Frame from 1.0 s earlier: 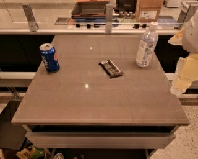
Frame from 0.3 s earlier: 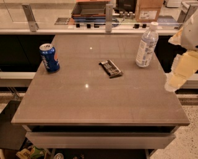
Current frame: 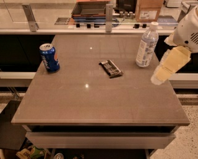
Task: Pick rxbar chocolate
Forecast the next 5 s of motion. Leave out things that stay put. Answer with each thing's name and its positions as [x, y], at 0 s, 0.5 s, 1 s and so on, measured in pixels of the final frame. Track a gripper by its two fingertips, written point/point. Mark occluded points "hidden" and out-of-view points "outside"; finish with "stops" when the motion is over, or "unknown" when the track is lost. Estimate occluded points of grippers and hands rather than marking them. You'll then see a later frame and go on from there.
robot gripper: [154, 82]/[166, 41] [139, 80]/[158, 46] [122, 84]/[147, 52] [120, 86]/[145, 55] [118, 94]/[140, 62] [113, 95]/[136, 65] [109, 92]/[133, 64] [106, 89]/[130, 62] [105, 87]/[129, 61] [104, 86]/[129, 60] [104, 85]/[128, 60]

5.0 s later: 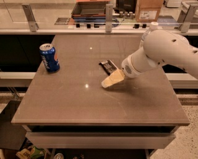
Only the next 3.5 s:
dark chocolate RXBAR: [111, 69] [111, 69] [111, 69] [110, 69] [108, 70] [107, 70] [106, 63] [105, 58]
robot gripper: [104, 85]/[128, 60] [99, 81]/[124, 56] [97, 78]/[121, 55] [99, 76]/[118, 61] [101, 75]/[114, 65] [103, 73]/[111, 66] [102, 66]/[110, 59] [100, 60]/[108, 54]

